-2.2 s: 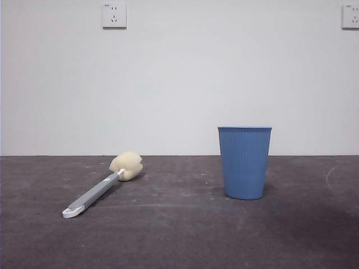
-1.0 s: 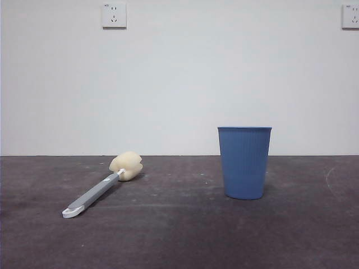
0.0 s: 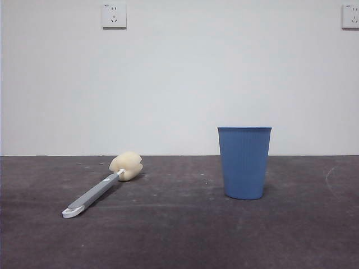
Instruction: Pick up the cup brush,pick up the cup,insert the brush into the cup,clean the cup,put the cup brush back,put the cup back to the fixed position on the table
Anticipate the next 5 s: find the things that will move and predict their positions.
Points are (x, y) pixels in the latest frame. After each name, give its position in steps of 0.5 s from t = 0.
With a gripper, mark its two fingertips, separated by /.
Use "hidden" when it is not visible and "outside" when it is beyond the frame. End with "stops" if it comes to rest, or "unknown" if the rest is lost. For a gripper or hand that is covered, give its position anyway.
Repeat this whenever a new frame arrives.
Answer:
sponge cup brush with grey handle: (105, 183) (105, 183) (105, 183) (105, 183) (105, 183) (105, 183) (105, 183) (106, 182) (111, 174) (111, 175) (112, 171)
left gripper: outside outside outside (48, 126)/(102, 110) (56, 184)/(114, 183) (56, 198)/(115, 201) (61, 202)/(106, 206) (73, 203)/(89, 207) (73, 194)/(88, 198) (73, 193)/(88, 198) (73, 189)/(88, 193)

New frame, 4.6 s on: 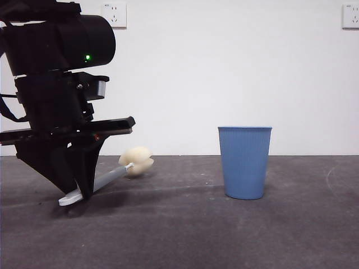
sponge cup brush with grey handle: (112, 175) (112, 169) (115, 157) (118, 154) (108, 105) (91, 60) (86, 55) (86, 55) (86, 57) (86, 62) (92, 70)
blue ribbed plastic cup: (245, 162) (245, 162) (245, 162) (245, 162) (245, 162) (245, 162) (245, 162) (245, 162) (245, 154) (254, 142) (285, 121)
left gripper: (73, 193)/(87, 198) (73, 187)/(88, 191) (76, 168)/(92, 173) (72, 162)/(87, 168) (47, 110)/(61, 117) (20, 64)/(32, 69) (12, 59)/(23, 62) (11, 60)/(22, 63) (6, 61)/(18, 64) (2, 62)/(14, 66) outside
right gripper: outside outside outside outside (294, 90)/(333, 127) (269, 125)/(309, 151) (239, 158)/(276, 171) (223, 176)/(251, 180) (225, 178)/(249, 181) (242, 174)/(266, 173) (297, 159)/(317, 150)

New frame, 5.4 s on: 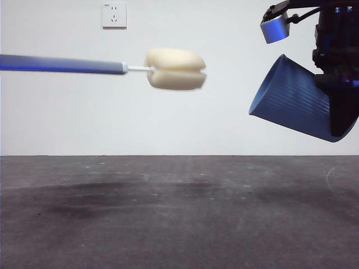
sponge cup brush with grey handle: (99, 67) (147, 115) (150, 128) (153, 125) (144, 122) (106, 115) (128, 110) (157, 123) (114, 94) (67, 53) (76, 80)
blue ribbed plastic cup: (301, 101) (291, 115) (273, 138) (255, 140) (242, 138) (249, 137) (245, 136) (238, 135) (241, 130) (234, 102) (235, 39)
left gripper: outside (7, 109)/(16, 114) (26, 112)/(34, 119) (34, 111)/(42, 117) (38, 110)/(48, 117) outside outside (40, 106)/(49, 113) outside outside outside
right gripper: (337, 135)/(335, 127) (334, 140)/(322, 128) (320, 152)/(301, 136) (303, 157)/(284, 139) (292, 157)/(274, 140) (297, 157)/(279, 140) (293, 157)/(276, 140) (287, 159)/(271, 141) (283, 157)/(275, 142) (260, 135)/(270, 121) (234, 62)/(263, 56)

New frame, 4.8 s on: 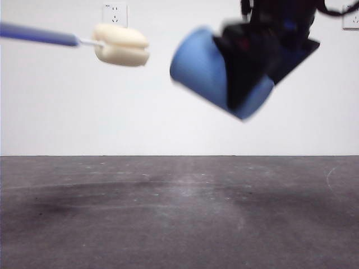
sponge cup brush with grey handle: (59, 38) (97, 131) (106, 167) (101, 178) (98, 184) stops
blue ribbed plastic cup: (220, 72) (252, 0) (263, 0) (257, 0) (241, 34) (226, 103) (236, 144) (244, 163) (248, 164) stops
left gripper: outside (47, 143)/(62, 147) (64, 186)/(89, 189) (53, 200)/(100, 200) (42, 176)/(102, 171) (31, 120)/(88, 108) (15, 103)/(72, 88) (8, 96)/(65, 79) (8, 96)/(65, 79) (9, 110)/(50, 90) (25, 100)/(34, 99)
right gripper: (233, 109)/(259, 94) (234, 6)/(267, 11) outside outside outside (213, 138)/(243, 134) (220, 176)/(249, 172) (228, 194)/(264, 188) (237, 189)/(288, 183) (310, 116)/(355, 127) (338, 57)/(347, 60)

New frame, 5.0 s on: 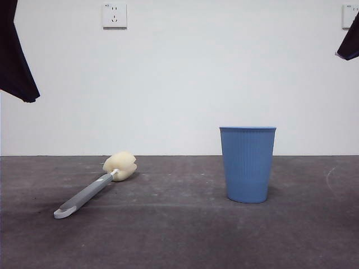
left gripper: (26, 99)/(34, 100) (20, 104)/(27, 104) outside outside outside outside outside outside outside outside outside

